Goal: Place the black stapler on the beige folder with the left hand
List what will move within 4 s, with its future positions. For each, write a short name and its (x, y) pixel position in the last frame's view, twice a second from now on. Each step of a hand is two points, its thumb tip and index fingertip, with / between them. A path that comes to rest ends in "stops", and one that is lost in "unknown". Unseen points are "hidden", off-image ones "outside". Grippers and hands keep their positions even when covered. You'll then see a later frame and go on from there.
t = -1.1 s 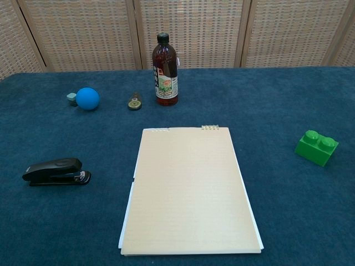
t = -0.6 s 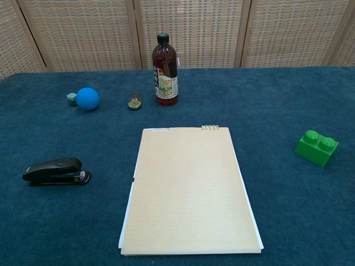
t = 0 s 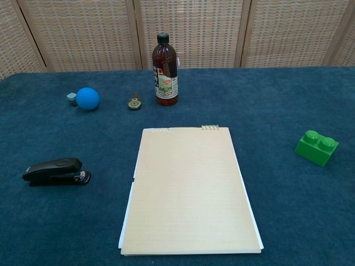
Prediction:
black stapler: (57, 172) (57, 172) (57, 172) (70, 161) (104, 147) (148, 146) (165, 161) (163, 167) (163, 170)
left robot hand: outside (21, 179)/(40, 136) (48, 180)/(62, 151) (75, 167)/(83, 149) (111, 153)/(115, 136) (155, 153)/(159, 135) (170, 167)/(181, 143) (162, 163)/(188, 112) (125, 131)/(144, 66)

